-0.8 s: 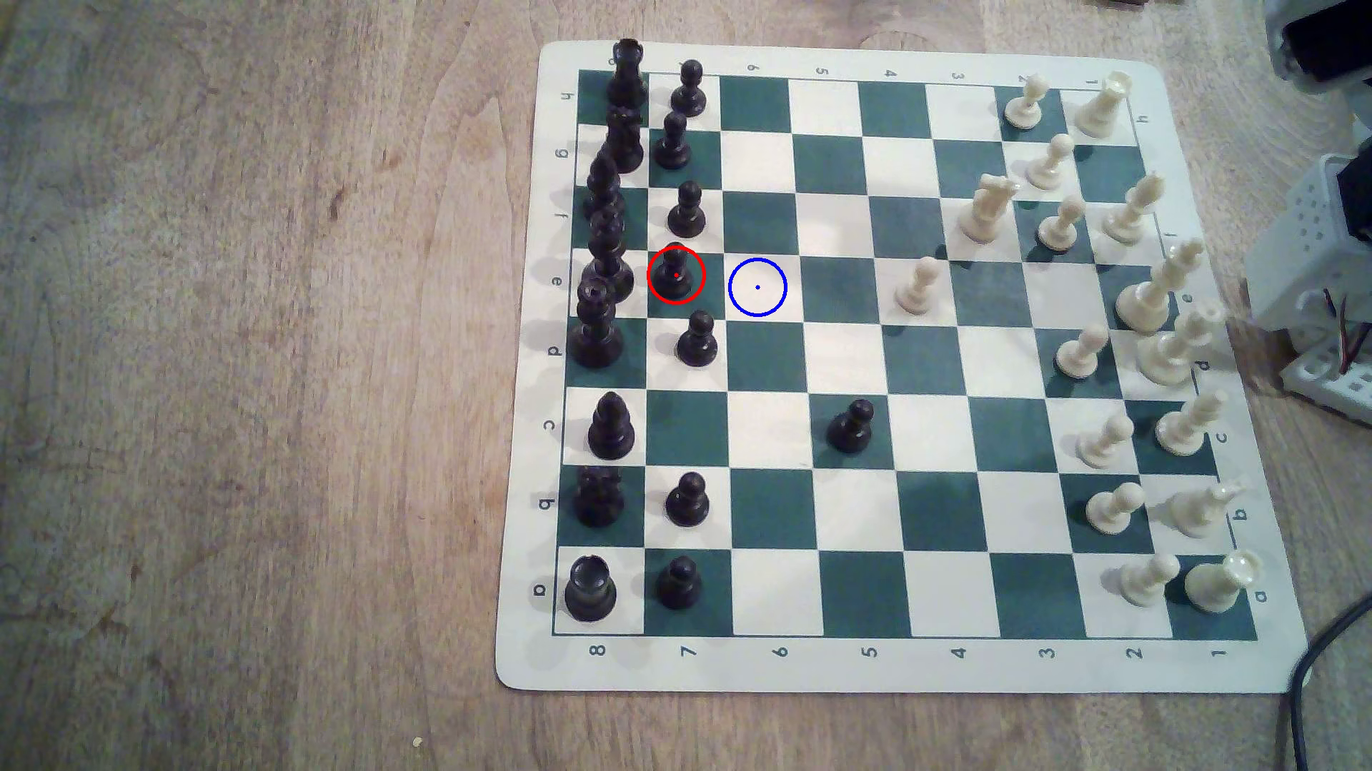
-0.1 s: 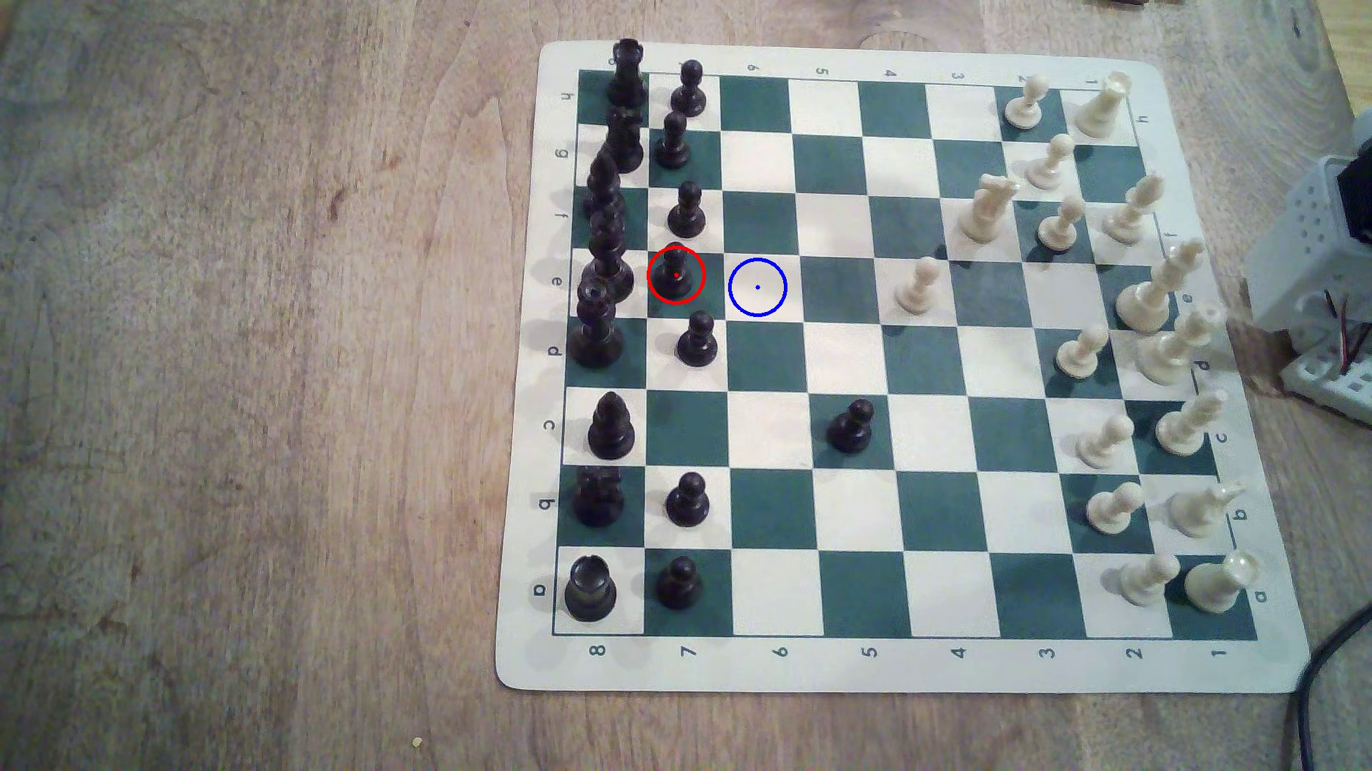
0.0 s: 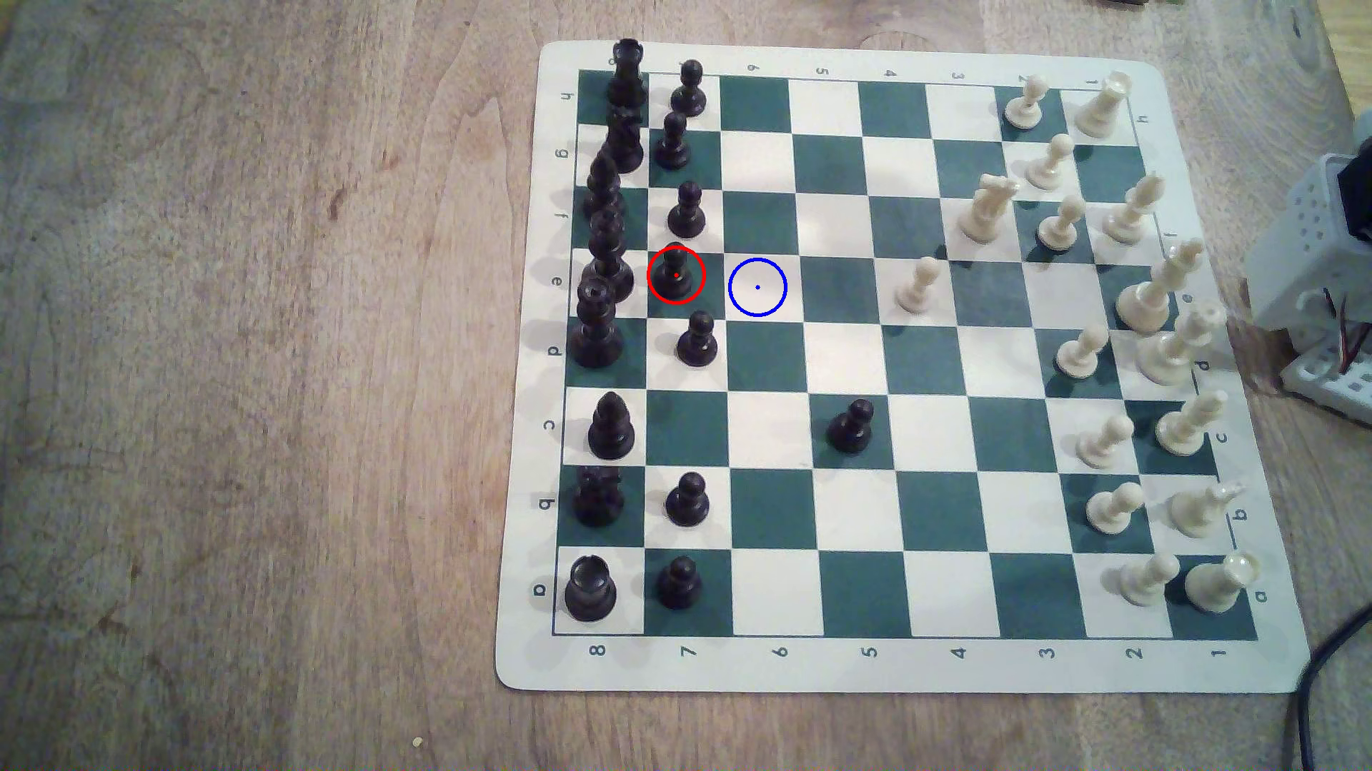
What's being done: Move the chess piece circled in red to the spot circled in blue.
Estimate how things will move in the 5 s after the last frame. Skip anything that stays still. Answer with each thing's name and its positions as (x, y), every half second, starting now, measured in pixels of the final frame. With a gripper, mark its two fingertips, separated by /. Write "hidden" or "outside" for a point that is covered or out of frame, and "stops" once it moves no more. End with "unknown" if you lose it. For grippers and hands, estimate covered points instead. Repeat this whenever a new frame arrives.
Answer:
gripper: outside outside (820, 35)/(819, 12) (781, 190)/(782, 170) (828, 303)/(826, 277) (754, 292)/(755, 265) (722, 288)/(724, 262) (681, 262)/(686, 230) (671, 273)/(676, 242) (658, 273)/(663, 242) (664, 286)/(667, 265)

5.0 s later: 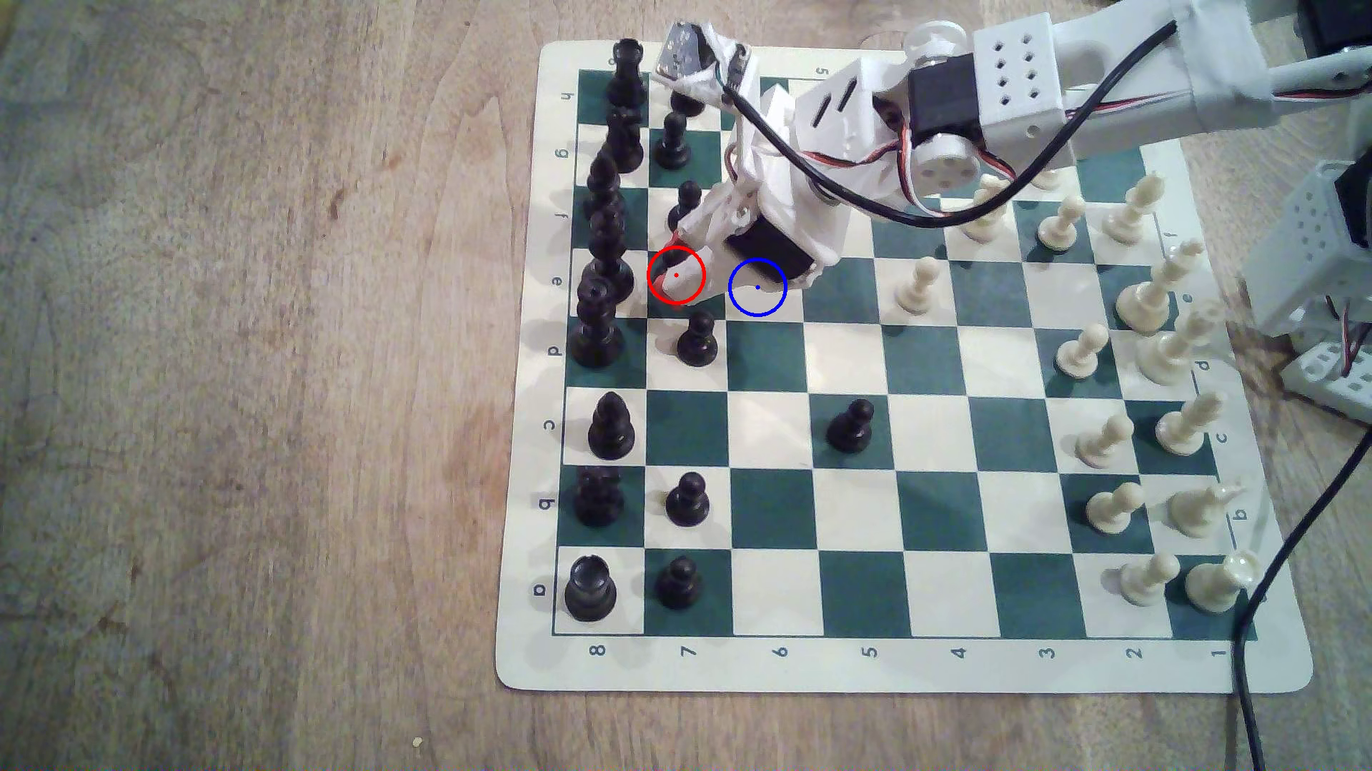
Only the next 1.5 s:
black pawn: (673, 272) (673, 257) (705, 247) (757, 242)
gripper: (664, 286)/(667, 265) (669, 289)/(670, 279) (675, 183)/(677, 173) (769, 219)/(771, 209)

